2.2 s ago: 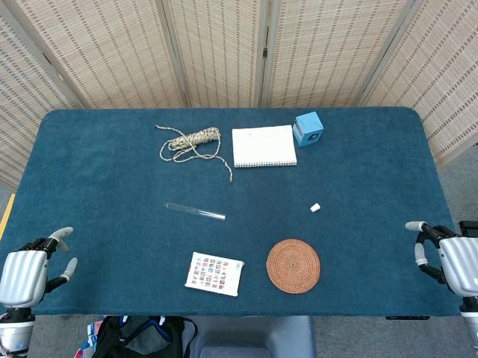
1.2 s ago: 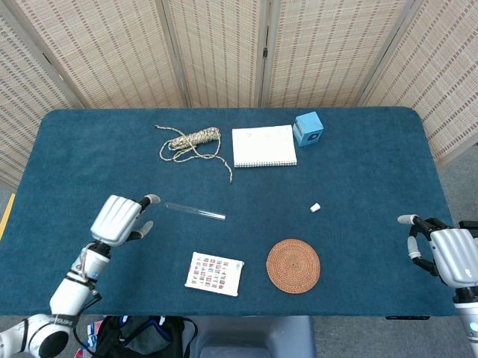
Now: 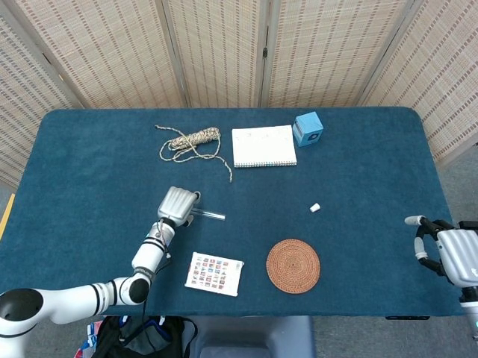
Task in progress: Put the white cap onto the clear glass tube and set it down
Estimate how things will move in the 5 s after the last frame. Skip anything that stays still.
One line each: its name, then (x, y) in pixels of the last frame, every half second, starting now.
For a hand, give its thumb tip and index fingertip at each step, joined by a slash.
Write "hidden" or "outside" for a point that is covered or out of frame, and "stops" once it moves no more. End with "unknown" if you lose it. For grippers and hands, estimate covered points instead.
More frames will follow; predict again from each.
clear glass tube: (195, 211) (195, 211) (195, 212) (196, 212) (194, 212) (189, 215) (184, 222) (181, 226) (182, 228) stops
left robot hand: (192, 216)/(199, 200) (196, 216)/(202, 203) (197, 216)/(202, 205) (197, 216)/(202, 206) (195, 216)/(199, 207) (190, 219)/(192, 211) (184, 226)/(186, 217) (182, 231)/(184, 222) (182, 233)/(185, 224) (184, 235)/(186, 226) (183, 236)/(186, 228)
right robot hand: (417, 239)/(406, 221) (421, 239)/(409, 221) (423, 239)/(411, 221) (424, 239)/(412, 222) (425, 237)/(413, 220) (410, 229)/(395, 214) (371, 212)/(355, 206) (345, 207)/(333, 205) (334, 206)/(324, 205) (326, 207)/(317, 206) (321, 208)/(312, 208)

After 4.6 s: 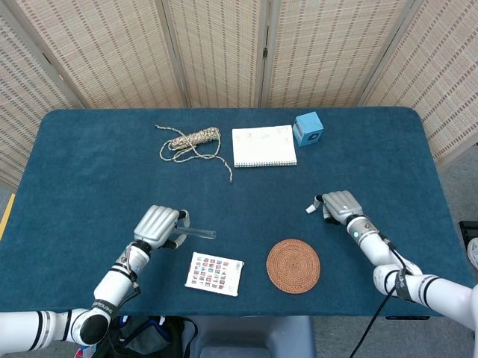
clear glass tube: (183, 230) (182, 232) (182, 233) (181, 235) (180, 236) (179, 236) (179, 236) (179, 233) (186, 225) (202, 225) (214, 230)
small white cap: (311, 209) (308, 211) (307, 211) (307, 211) (307, 211) (307, 211) (307, 211) (305, 210) (295, 203) (275, 201) (257, 214)
left robot hand: (184, 235)/(187, 227) (183, 237)/(185, 228) (183, 238)/(185, 229) (183, 239)/(185, 231) (182, 240)/(184, 232) (181, 240)/(184, 232) (181, 241)/(183, 233) (182, 237)/(184, 229) (190, 230)/(191, 221) (206, 229)/(208, 219) (218, 234)/(221, 225)
right robot hand: (325, 207)/(315, 207) (321, 209)/(311, 208) (319, 211)/(311, 202) (318, 215)/(310, 197) (311, 219)/(306, 202) (307, 216)/(304, 206) (307, 215)/(305, 207) (305, 214)/(304, 206) (297, 207)/(295, 199) (279, 206)/(276, 196) (262, 220)/(258, 208)

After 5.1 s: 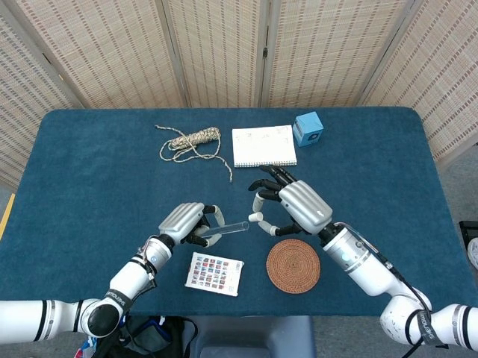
clear glass tube: (215, 231) (217, 233) (217, 233) (216, 232) (214, 232) (214, 227) (212, 223) (215, 222) stops
small white cap: (255, 217) (252, 223) (252, 225) (248, 226) (246, 227) (246, 228) (242, 226) (246, 227) stops
left robot hand: (220, 235)/(222, 225) (222, 236)/(224, 227) (221, 236)/(223, 227) (220, 236)/(222, 226) (219, 236)/(221, 226) (213, 232)/(215, 222) (208, 227)/(210, 218) (214, 226)/(215, 217) (218, 227)/(221, 215) (207, 227)/(212, 209) (137, 223)/(139, 209)
right robot hand: (260, 222)/(255, 211) (256, 228)/(252, 217) (256, 230)/(252, 219) (252, 231)/(248, 220) (249, 232)/(244, 221) (253, 239)/(239, 209) (276, 229)/(263, 191) (297, 222)/(286, 184) (304, 220)/(295, 182) (324, 217)/(317, 184) (363, 220)/(355, 200)

